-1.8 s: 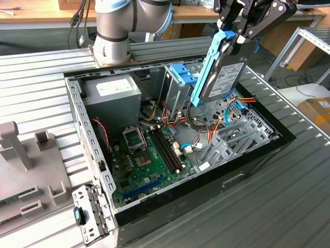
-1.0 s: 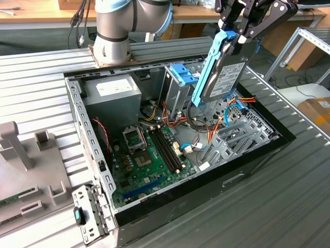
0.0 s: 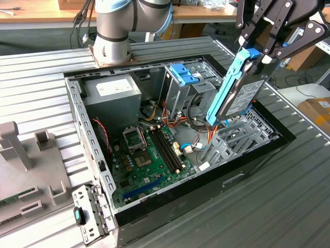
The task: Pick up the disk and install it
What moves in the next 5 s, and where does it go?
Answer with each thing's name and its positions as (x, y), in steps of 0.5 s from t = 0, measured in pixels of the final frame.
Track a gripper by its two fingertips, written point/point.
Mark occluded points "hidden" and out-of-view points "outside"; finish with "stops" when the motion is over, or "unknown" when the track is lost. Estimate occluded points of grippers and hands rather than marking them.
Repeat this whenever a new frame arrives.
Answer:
hard disk in blue caddy: (243, 87) (245, 88) (246, 90) (247, 92) (248, 94) (251, 95) (253, 95) (254, 95) (254, 97) (254, 99) (255, 100)
gripper: (241, 61)/(252, 71) (244, 64)/(256, 74) (245, 65)/(257, 75) (246, 67)/(258, 77) (248, 70)/(260, 80) (251, 70)/(263, 80) (255, 71)/(267, 80) (255, 71)/(266, 80) (256, 72)/(268, 82) (256, 75)/(267, 84) (256, 77)/(267, 86)

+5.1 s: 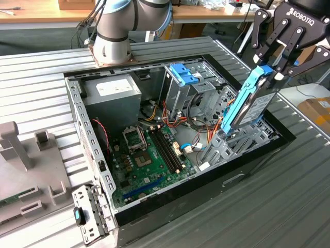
hard disk in blue caddy: (255, 101) (254, 102) (254, 104) (253, 105) (252, 107) (251, 108) (251, 109) (251, 109) (251, 110) (250, 112) (247, 115)
gripper: (256, 77)/(267, 87) (255, 81)/(266, 90) (254, 82)/(265, 91) (254, 83)/(265, 92) (254, 84)/(264, 93) (253, 85)/(264, 94) (253, 86)/(263, 96) (253, 86)/(263, 96) (252, 87)/(263, 96) (251, 89)/(261, 99) (249, 94)/(259, 103)

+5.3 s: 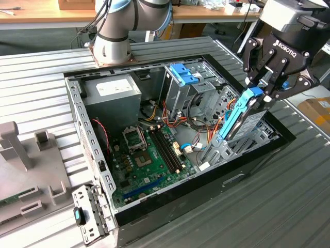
hard disk in blue caddy: (246, 118) (245, 120) (243, 123) (241, 127) (240, 130) (238, 133) (237, 135) (236, 136) (234, 139) stops
gripper: (248, 97)/(258, 106) (246, 102)/(255, 111) (245, 103)/(255, 112) (243, 106)/(253, 115) (241, 112)/(250, 121) (240, 116)/(249, 125) (239, 117)/(248, 126) (237, 120)/(245, 129) (234, 123)/(242, 132) (233, 125)/(241, 134) (232, 127)/(240, 136)

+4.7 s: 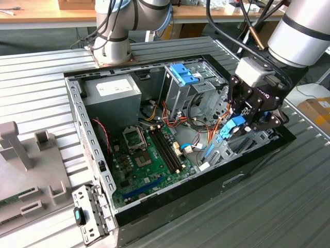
gripper: (233, 126)/(241, 135) (232, 127)/(240, 136) (232, 127)/(240, 136) (231, 128)/(239, 137) (231, 129)/(239, 138) (231, 129)/(239, 138) (230, 127)/(240, 138) (233, 123)/(244, 134) (237, 118)/(248, 129) stops

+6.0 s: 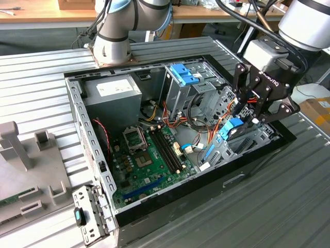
hard disk in blue caddy: (232, 143) (232, 143) (232, 143) (232, 143) (232, 143) (232, 143) (232, 143) (233, 142) (235, 138) (237, 134) (240, 130)
gripper: (237, 115)/(248, 126) (237, 116)/(248, 127) (237, 117)/(247, 128) (236, 118)/(247, 129) (234, 117)/(245, 128) (233, 118)/(243, 130) (232, 120)/(242, 131) (232, 120)/(242, 131) (233, 122)/(241, 130) (233, 121)/(241, 130) (241, 111)/(249, 120)

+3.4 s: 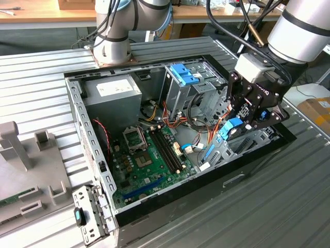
hard disk in blue caddy: (232, 143) (234, 139) (237, 135) (239, 131) (243, 125) (247, 117) (251, 108) (256, 100) (260, 91) (262, 89) (264, 87)
gripper: (232, 120)/(242, 131) (232, 121)/(241, 131) (233, 122)/(241, 130) (238, 114)/(247, 123) (248, 101)/(258, 110) (254, 93)/(265, 102) (260, 85)/(271, 94) (270, 70)/(281, 79) (269, 61)/(281, 71) (270, 54)/(282, 64) (270, 54)/(282, 63)

